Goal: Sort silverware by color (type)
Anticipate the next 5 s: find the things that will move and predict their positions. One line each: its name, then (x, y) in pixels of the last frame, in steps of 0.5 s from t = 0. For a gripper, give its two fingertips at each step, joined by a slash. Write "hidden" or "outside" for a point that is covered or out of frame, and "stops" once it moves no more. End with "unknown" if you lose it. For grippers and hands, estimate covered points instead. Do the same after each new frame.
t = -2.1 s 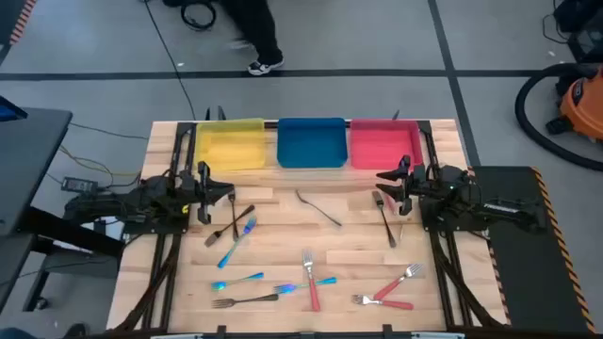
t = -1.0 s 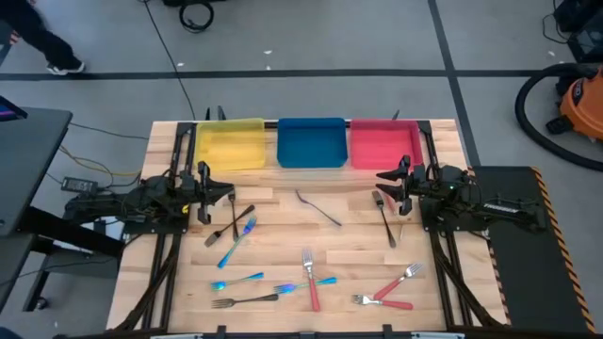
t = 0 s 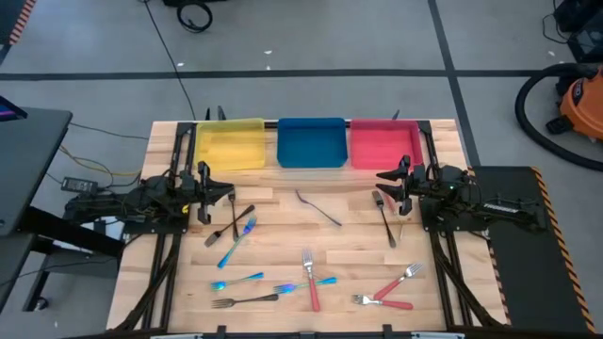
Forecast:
robot's left gripper: (233, 185)/(233, 188) (233, 185)/(233, 188) (229, 179)/(229, 182) (231, 177)/(232, 180) (232, 179)/(232, 181) (231, 177)/(231, 179) stops
robot's right gripper: (376, 184)/(376, 174) (376, 184)/(376, 174) (378, 175)/(379, 166) (379, 170)/(382, 161) (389, 162)/(392, 151) (392, 144)/(399, 137) (384, 145)/(390, 140) (386, 154)/(393, 149) (393, 202)/(401, 199) (394, 212)/(402, 209) (391, 211)/(399, 208)

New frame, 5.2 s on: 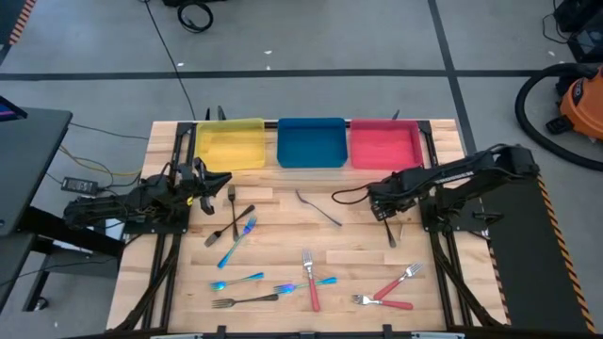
pink-handled fork: (395, 212) (394, 205) (392, 179) (389, 153) (388, 143) (387, 145) (385, 148) (384, 150) (384, 150) (384, 150) hidden
robot's right gripper: (391, 211)/(400, 207) (391, 211)/(396, 209) (398, 204)/(400, 203) (379, 149)/(381, 148) (381, 137)/(382, 135) (381, 148)/(383, 146) (383, 148)/(386, 144) (382, 156)/(387, 150) (373, 169)/(377, 165) (368, 179)/(372, 174) (365, 179)/(369, 174)

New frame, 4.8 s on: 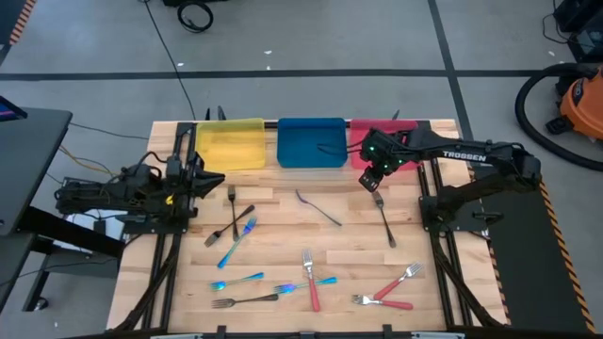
iridescent blue fork: (237, 242) (237, 242) (237, 242) (237, 242) (237, 242) (237, 242) (237, 242) (236, 242) (241, 242) (239, 205) (233, 159)
robot's left gripper: (225, 176)/(225, 178) (233, 178)/(233, 181) (251, 190)/(250, 198) (247, 218)/(247, 224) (237, 227)/(239, 233) (239, 229)/(243, 235) (241, 231)/(245, 237) (243, 233)/(245, 236) (254, 238)/(254, 238) (257, 199)/(258, 199) (237, 147)/(237, 148)

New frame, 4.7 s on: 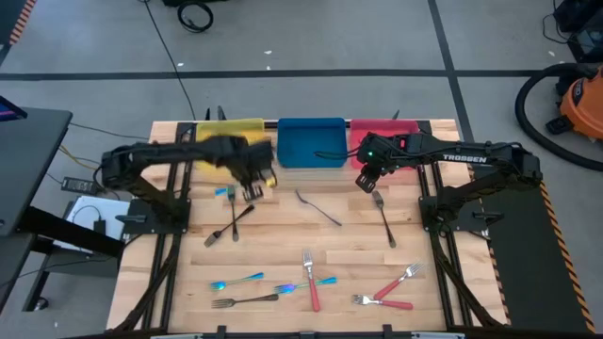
iridescent blue fork: (241, 185) (227, 141) (229, 145) (229, 148) stops
black fork: (384, 218) (384, 218) (384, 218) (384, 218) (384, 218) (384, 218) (384, 218) (382, 216) (372, 203) (361, 190) (348, 164)
robot's left gripper: (253, 176)/(253, 176) (236, 135)/(236, 136) (237, 142)/(237, 143) (238, 147)/(239, 150) (237, 148)/(239, 152) (250, 164)/(251, 168) (260, 191)/(260, 196) (261, 201)/(260, 206) (262, 201)/(261, 206) (256, 197)/(255, 202) (254, 183)/(253, 188)
robot's right gripper: (362, 173)/(366, 167) (360, 172)/(364, 166) (358, 171)/(363, 166) (358, 171)/(363, 166) (355, 180)/(359, 175) (370, 201)/(375, 197) (380, 210)/(387, 207) (380, 212)/(386, 209) (382, 210)/(383, 209) (366, 199)/(366, 199) (339, 139)/(340, 138)

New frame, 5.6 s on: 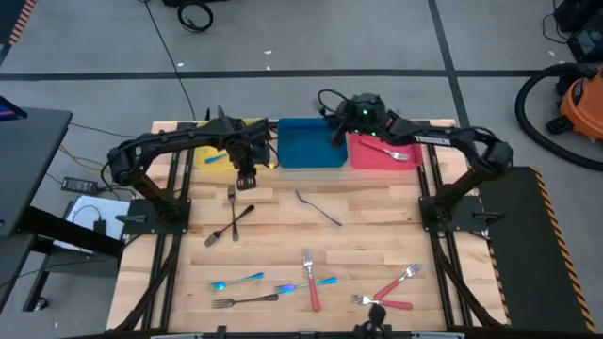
black fork: (329, 121) (325, 129) (321, 137) (318, 143) stops
robot's left gripper: (253, 173)/(253, 177) (254, 167)/(255, 171) (255, 166)/(256, 171) (256, 166)/(256, 170) (255, 166)/(256, 171) (248, 175)/(248, 180) (240, 195)/(242, 199) (240, 211)/(242, 216) (237, 217)/(239, 221) (237, 220)/(238, 221) (244, 218)/(244, 218)
robot's right gripper: (323, 118)/(324, 118) (312, 134)/(312, 133) (312, 142)/(312, 141) (312, 143)/(312, 142) (310, 142)/(312, 139) (311, 143)/(313, 139) (319, 143)/(320, 138) (321, 145)/(322, 140) stops

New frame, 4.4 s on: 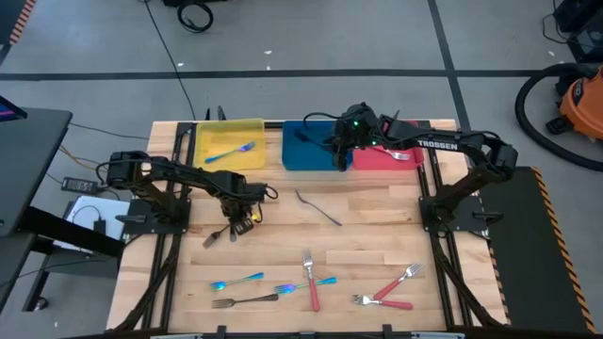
black fork: (227, 226) (229, 224) (241, 204) (257, 153) (276, 146) (294, 138) (307, 138) (311, 141) (313, 144) stops
robot's left gripper: (237, 219)/(238, 222) (241, 219)/(241, 220) (254, 198)/(254, 199) (265, 146)/(265, 147) (288, 111)/(288, 111) (305, 117)/(305, 118) (314, 138)/(314, 139) (318, 144)/(318, 144) (317, 142)/(318, 146) (305, 138)/(306, 143) (272, 145)/(272, 150)
robot's right gripper: (321, 148)/(322, 143) (321, 148)/(322, 143) (323, 144)/(325, 139) (331, 130)/(334, 125) (335, 126)/(337, 121) (340, 114)/(343, 109) (340, 113)/(343, 109) (340, 114)/(344, 109) (341, 115)/(344, 110) (341, 123)/(345, 119) (328, 162)/(330, 158)

